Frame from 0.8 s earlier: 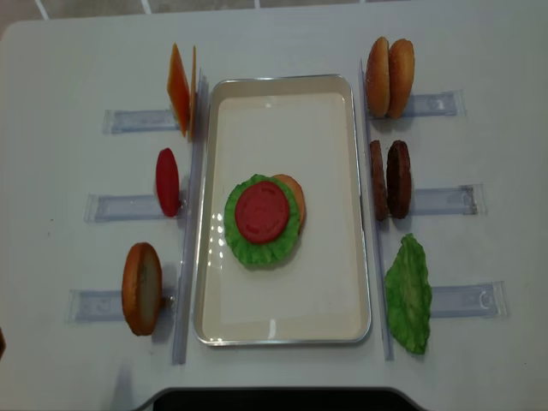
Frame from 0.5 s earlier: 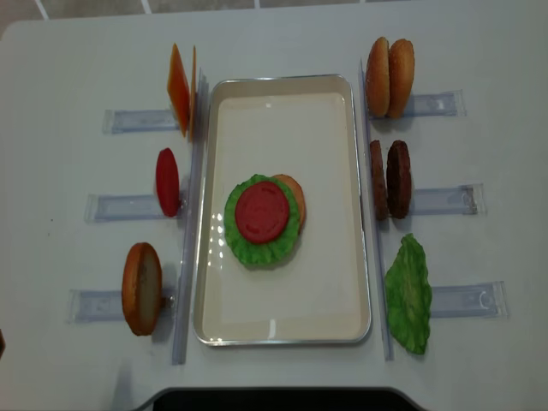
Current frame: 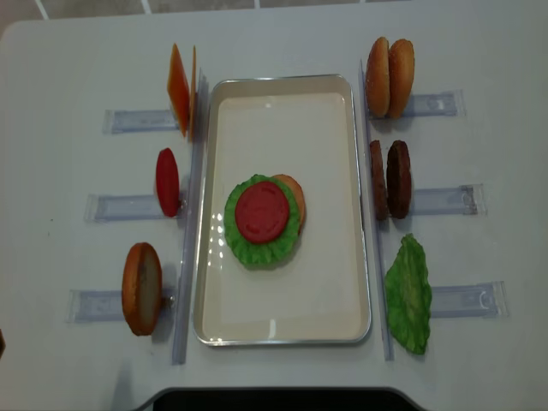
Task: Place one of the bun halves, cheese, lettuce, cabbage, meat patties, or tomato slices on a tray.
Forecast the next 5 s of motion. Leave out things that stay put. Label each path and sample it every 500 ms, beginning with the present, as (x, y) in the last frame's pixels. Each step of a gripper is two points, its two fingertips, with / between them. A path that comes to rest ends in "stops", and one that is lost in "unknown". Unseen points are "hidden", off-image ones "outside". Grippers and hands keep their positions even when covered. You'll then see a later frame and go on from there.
brown meat patty: (378, 180) (378, 180) (378, 180) (378, 180) (378, 180) (378, 180) (379, 179) (375, 169) (289, 154) (242, 174) (250, 199)
black robot gripper: outside outside (536, 138)/(546, 137) (462, 116)/(500, 114) (406, 138)/(444, 135) (357, 161)/(394, 158) (363, 171)/(389, 168) (367, 165)/(380, 163) (282, 145)/(291, 148) (237, 161)/(243, 167) (247, 185)/(250, 191)

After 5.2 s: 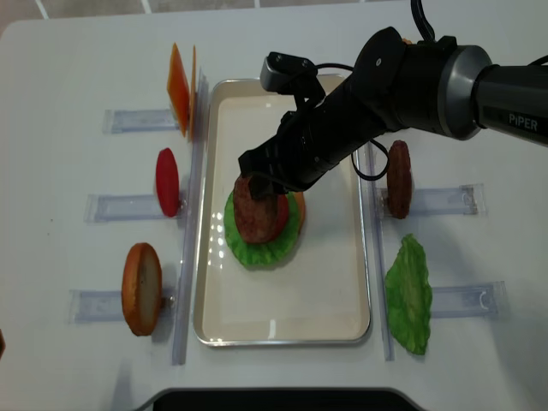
brown meat patty: (256, 207) (256, 211) (262, 208) (267, 211) stops
black robot gripper: (253, 193)/(256, 199) (252, 196)/(255, 202) (259, 182)/(260, 194) (260, 127)/(260, 139) (372, 114)/(374, 120) (484, 101)/(489, 102) (543, 94)/(546, 92) outside outside outside outside

